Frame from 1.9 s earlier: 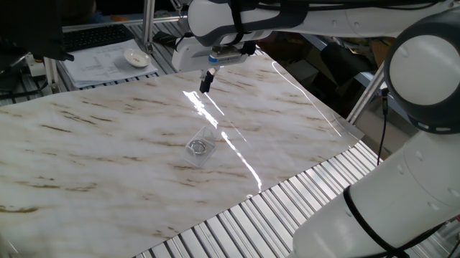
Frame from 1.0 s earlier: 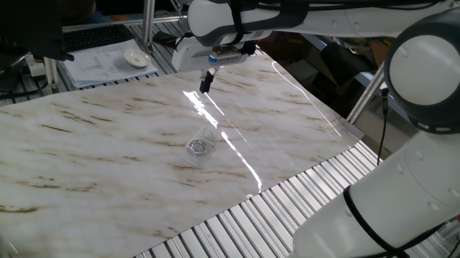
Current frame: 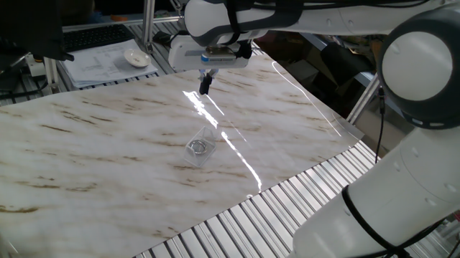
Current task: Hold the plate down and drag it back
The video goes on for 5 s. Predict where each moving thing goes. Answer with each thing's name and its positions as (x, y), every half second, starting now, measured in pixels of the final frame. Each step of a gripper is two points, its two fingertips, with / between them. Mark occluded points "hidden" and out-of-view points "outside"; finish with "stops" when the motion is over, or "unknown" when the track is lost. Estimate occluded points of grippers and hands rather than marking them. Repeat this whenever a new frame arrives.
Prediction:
gripper: (204, 93)/(204, 93) (202, 95)/(202, 95) (196, 94)/(196, 94) (195, 94)/(195, 94) (195, 94)/(195, 94) (195, 95)/(195, 95) (196, 95)/(196, 95) (193, 96)/(193, 96) (187, 99)/(187, 99) (183, 106)/(183, 106) (181, 117)/(181, 117)

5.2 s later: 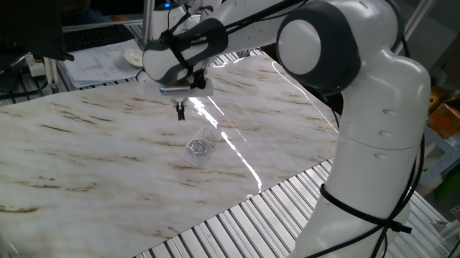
gripper: (182, 118)/(182, 118) (183, 125)/(183, 125) (186, 129)/(186, 129) (191, 134)/(191, 134) (192, 138)/(192, 138) (192, 138)/(192, 138) (193, 140)/(193, 140) stops

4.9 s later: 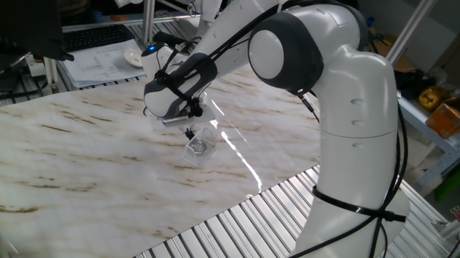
gripper: (195, 143)/(195, 143) (195, 143)/(195, 143) (195, 143)/(195, 143) (193, 142)/(193, 142) (191, 142)/(191, 142) (192, 142)/(192, 142) (192, 143)/(192, 143) (192, 144)/(192, 144) (191, 144)/(191, 144) (183, 141)/(183, 141) (184, 140)/(184, 140)

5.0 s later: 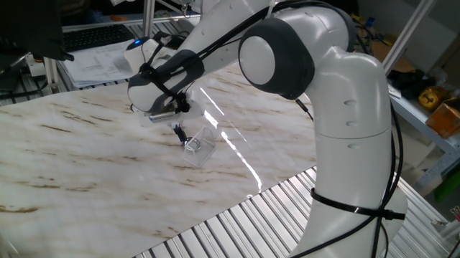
small round metal plate: (193, 144) (192, 144) (191, 144) (190, 143) (189, 143) (187, 143) (182, 143) stops
gripper: (184, 140)/(184, 140) (187, 142)/(187, 142) (188, 143)/(188, 143) (188, 144)/(188, 144) (186, 144)/(186, 144) (182, 143)/(182, 143) (178, 141)/(178, 141) (174, 141)/(174, 141) (179, 142)/(179, 142) stops

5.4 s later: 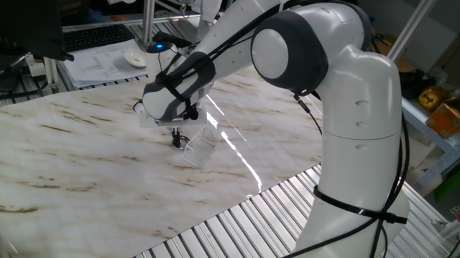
small round metal plate: (180, 142) (178, 142) (176, 141) (170, 140) (168, 139) stops
gripper: (178, 143)/(178, 143) (175, 142)/(175, 142) (171, 141)/(171, 141) (162, 138)/(162, 138) (156, 138)/(156, 138) (158, 136)/(158, 136) (173, 138)/(173, 138) (184, 142)/(184, 142) (184, 143)/(184, 143) (182, 142)/(182, 142) (177, 138)/(177, 138)

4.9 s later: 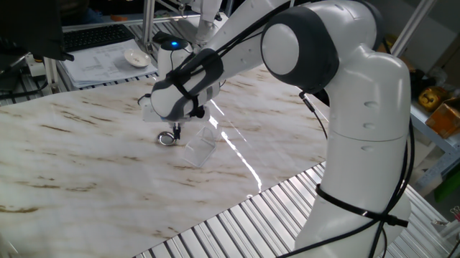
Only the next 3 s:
gripper: (178, 139)/(178, 139) (174, 137)/(174, 137) (175, 136)/(175, 136) (180, 140)/(180, 140) (179, 142)/(179, 142) (171, 138)/(171, 138) (165, 136)/(165, 136)

